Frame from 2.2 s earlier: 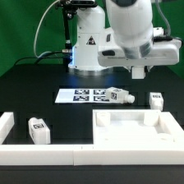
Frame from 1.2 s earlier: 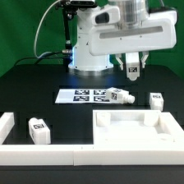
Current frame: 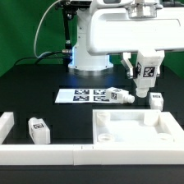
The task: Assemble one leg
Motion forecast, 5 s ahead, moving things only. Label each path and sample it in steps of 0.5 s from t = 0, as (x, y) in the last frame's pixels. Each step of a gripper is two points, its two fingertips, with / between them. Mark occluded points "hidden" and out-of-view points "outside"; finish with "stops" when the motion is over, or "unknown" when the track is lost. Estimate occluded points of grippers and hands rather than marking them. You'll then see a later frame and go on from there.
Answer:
white table leg with tags: (146, 72) (143, 76) (152, 104) (155, 103) (166, 111) (168, 116) (168, 120) stops
gripper: (136, 77)/(150, 76) (133, 84)/(148, 84) (142, 108)/(156, 108) (145, 108)/(158, 107) (156, 114)/(170, 113) (158, 120)/(172, 119) (158, 125)/(172, 123) (159, 126)/(172, 125) (152, 127)/(178, 125) (148, 110)/(180, 107) (152, 118)/outside

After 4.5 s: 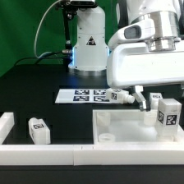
white table leg with tags: (168, 121) (169, 121) (170, 121) (168, 119) (165, 117) (166, 119) (166, 120) stops
gripper: (148, 110)/(180, 107) (152, 118)/outside (163, 118)/outside (167, 118)/outside (158, 115)/(174, 114) (156, 115)/(171, 118) (158, 114)/(167, 119) (158, 112)/(178, 120) (156, 111)/outside (154, 112)/outside (162, 112)/(180, 113)

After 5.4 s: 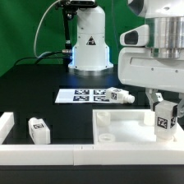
gripper: (160, 112)/(176, 115) (165, 111)/(171, 115) (159, 108)/outside (155, 109)/outside (155, 112)/outside (161, 111)/(177, 113) (161, 110)/(169, 114) (160, 108)/(168, 115) (155, 107)/outside (151, 111)/outside (157, 111)/(179, 114)

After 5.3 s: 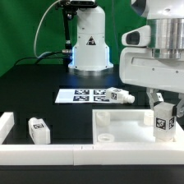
gripper: (161, 111)/(175, 114) (169, 111)/(175, 116) (171, 110)/(176, 117) (157, 110)/(181, 120) (153, 114)/outside (161, 115)/(177, 118) (161, 115)/(169, 120) (169, 114)/(169, 119) (165, 111)/(181, 121) (158, 112)/outside (158, 113)/(182, 119)

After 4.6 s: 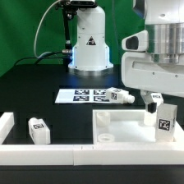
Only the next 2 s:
gripper: (155, 112)/outside (162, 113)/(178, 118) (167, 113)/(172, 119) (171, 114)/(169, 120) (178, 98)/(177, 107)

